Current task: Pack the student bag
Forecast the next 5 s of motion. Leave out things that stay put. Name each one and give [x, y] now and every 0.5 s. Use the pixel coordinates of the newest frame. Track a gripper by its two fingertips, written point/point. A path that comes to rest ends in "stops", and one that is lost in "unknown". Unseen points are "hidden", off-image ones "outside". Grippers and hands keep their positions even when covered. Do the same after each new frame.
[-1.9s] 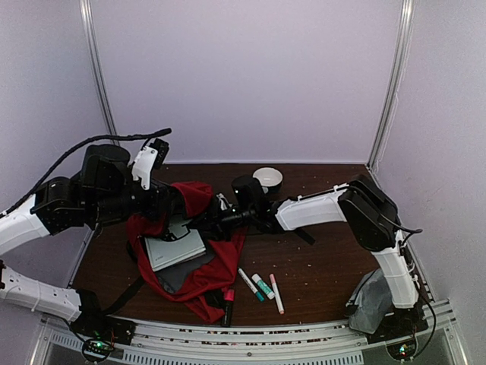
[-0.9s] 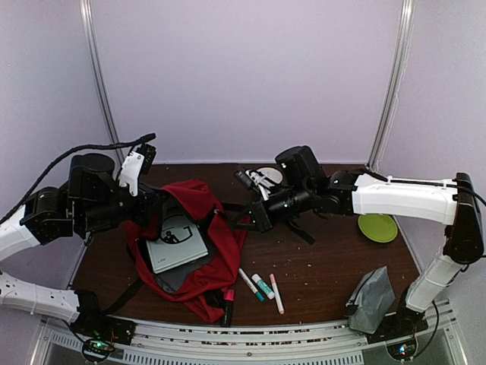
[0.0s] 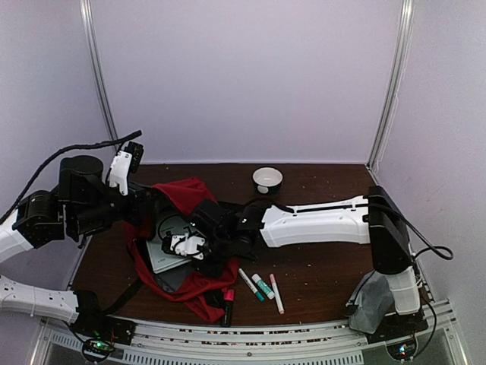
pale green notebook: [175, 243] [165, 228] [169, 229] hidden hidden hidden hidden hidden hidden hidden [168, 230]
grey fabric pouch: [371, 301] [371, 301] [371, 301] [371, 301] [370, 302] [358, 287] [331, 253] [333, 261] [325, 260] [276, 257] [218, 260]
robot's left gripper: [158, 191]/[159, 191] [159, 193]/[159, 193] [162, 196]/[162, 196] [184, 223]/[184, 223] [193, 231]/[193, 231] [191, 229]/[191, 229] [189, 225]/[189, 225] [188, 224]/[188, 225] [185, 223]/[185, 223] [180, 210]/[180, 210] [177, 193]/[177, 193]
robot's right gripper: [194, 264]/[194, 264] [186, 241]/[186, 241] [227, 269]/[227, 259] [343, 274]/[336, 250] [380, 295]/[368, 275] [366, 280]/[365, 280] [344, 252]/[344, 251] [340, 250]/[338, 232] [335, 255]/[334, 252] [306, 238]/[306, 237] [227, 246]/[226, 245]

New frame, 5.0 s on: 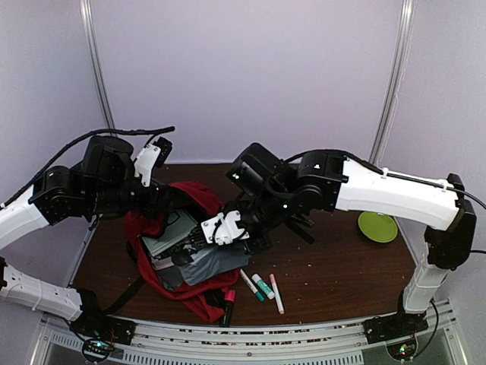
grey fabric pouch: [213, 261] [188, 261] [190, 256] [199, 243] [188, 256] [193, 255] [197, 254] [198, 253] [198, 253] [201, 255] [197, 259]
robot's left gripper: [177, 193]/[177, 193] [175, 194]/[176, 194] [176, 196]/[176, 196] [177, 200]/[178, 200] [182, 205]/[182, 205] [182, 206]/[183, 206] [181, 208]/[182, 209] [183, 205]/[184, 206] [193, 211]/[193, 212] [201, 243]/[202, 243] [204, 257]/[207, 259]
robot's right gripper: [221, 246]/[221, 245] [186, 245]/[185, 243] [190, 244]/[190, 243] [203, 228]/[202, 227] [187, 241]/[186, 239] [212, 248]/[203, 225] [228, 217]/[230, 198] [224, 220]/[235, 202] [223, 216]/[237, 206] [241, 222]/[243, 221] [250, 225]/[254, 222]

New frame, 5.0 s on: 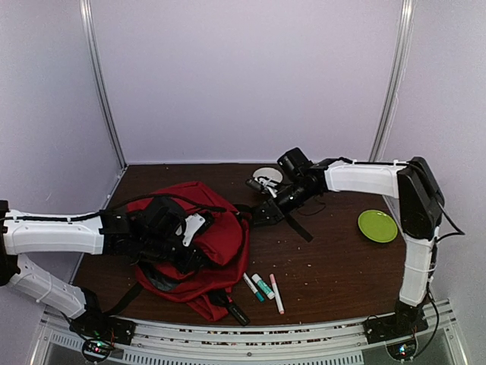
red backpack: [190, 247] [191, 248] [189, 247] [190, 247] [190, 246] [191, 247] [193, 250] [194, 251] [190, 246] [176, 226] [184, 247]
grey fabric pouch: [197, 259] [200, 256] [196, 257] [195, 256] [193, 255] [194, 257] [198, 260] [198, 263] [197, 264] hidden [180, 266]
robot's left gripper: [204, 257]/[207, 259] [190, 231]/[190, 231] [189, 206]/[189, 206] [193, 203]/[193, 203] [193, 202]/[193, 202] [193, 202]/[193, 202] [195, 203]/[195, 203] [195, 206]/[195, 206] [194, 207]/[194, 207] [163, 173]/[163, 173] [166, 226]/[166, 226]
robot's right gripper: [250, 225]/[254, 222] [249, 266]/[245, 255] [237, 253]/[233, 240] [239, 260]/[233, 240] [239, 264]/[235, 255] [242, 257]/[242, 256] [243, 253]/[243, 252] [219, 273]/[213, 255] [216, 276]/[216, 275] [164, 226]/[164, 225] [203, 290]/[201, 284]

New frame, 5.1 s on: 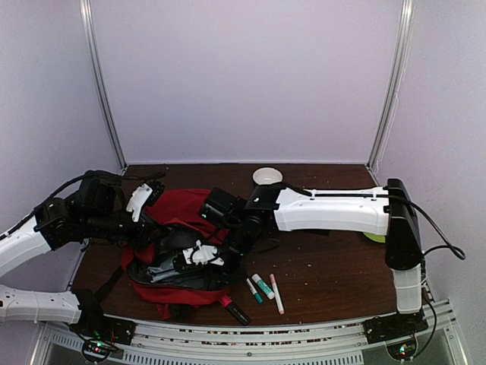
robot's left gripper: [168, 231]/[168, 231] [160, 250]/[160, 250] [159, 273]/[162, 277] [168, 263]/[174, 270] [171, 271]/[172, 273] [171, 272]/[172, 274] [171, 262]/[178, 270] [189, 206]/[200, 218] [196, 190]/[207, 205] [206, 196]/[211, 205] [212, 203]/[212, 203]
robot's right gripper: [209, 294]/[206, 287] [261, 240]/[257, 226] [234, 227]/[236, 216] [219, 236]/[223, 228] [223, 248]/[227, 242] [219, 245]/[220, 244] [222, 216]/[222, 215] [223, 196]/[223, 196] [223, 190]/[223, 190] [223, 189]/[223, 189] [230, 203]/[230, 203]

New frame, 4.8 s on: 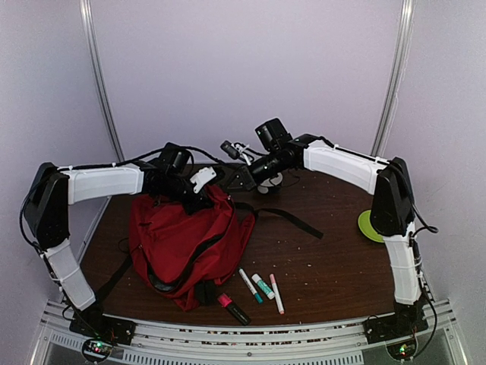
red backpack: [187, 241] [188, 240] [188, 240] [186, 238] [188, 242] [190, 244] [190, 244] [189, 243] [186, 237] [183, 232] [184, 232]
grey fabric pouch: hidden [197, 248] [197, 248] [186, 250] hidden hidden hidden hidden hidden [185, 245] hidden
robot's left gripper: [212, 204]/[212, 205] [209, 197]/[209, 197] [210, 197]/[210, 197] [210, 190]/[211, 191] [151, 140]/[162, 154] [196, 214]/[204, 232] [207, 257]/[216, 275] [179, 258]/[191, 270] [155, 239]/[168, 245] [158, 230]/[169, 240] [199, 252]/[205, 262]
robot's right gripper: [224, 190]/[225, 190] [236, 205]/[236, 205] [233, 224]/[233, 224] [215, 227]/[215, 227] [203, 236]/[201, 229] [283, 248]/[275, 231] [263, 260]/[251, 240] [245, 260]/[240, 251] [233, 242]/[233, 240] [233, 244]/[231, 231] [234, 246]/[231, 232]

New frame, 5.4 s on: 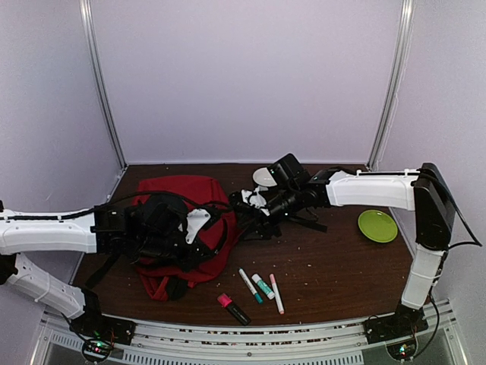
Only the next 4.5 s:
robot's left gripper: [209, 250]/[213, 255] [201, 254]/[211, 263] [204, 260]/[212, 267] [214, 261]/[214, 261] [213, 242]/[213, 242] [206, 250]/[206, 250] [206, 251]/[206, 251] [207, 251]/[207, 251] [213, 254]/[213, 254] [212, 253]/[215, 252]
robot's right gripper: [239, 240]/[237, 228] [240, 239]/[238, 227] [240, 238]/[238, 226] [240, 238]/[239, 226] [241, 241]/[238, 227] [222, 257]/[218, 235] [215, 259]/[211, 248] [212, 254]/[211, 251] [219, 258]/[218, 256] [224, 266]/[223, 264]

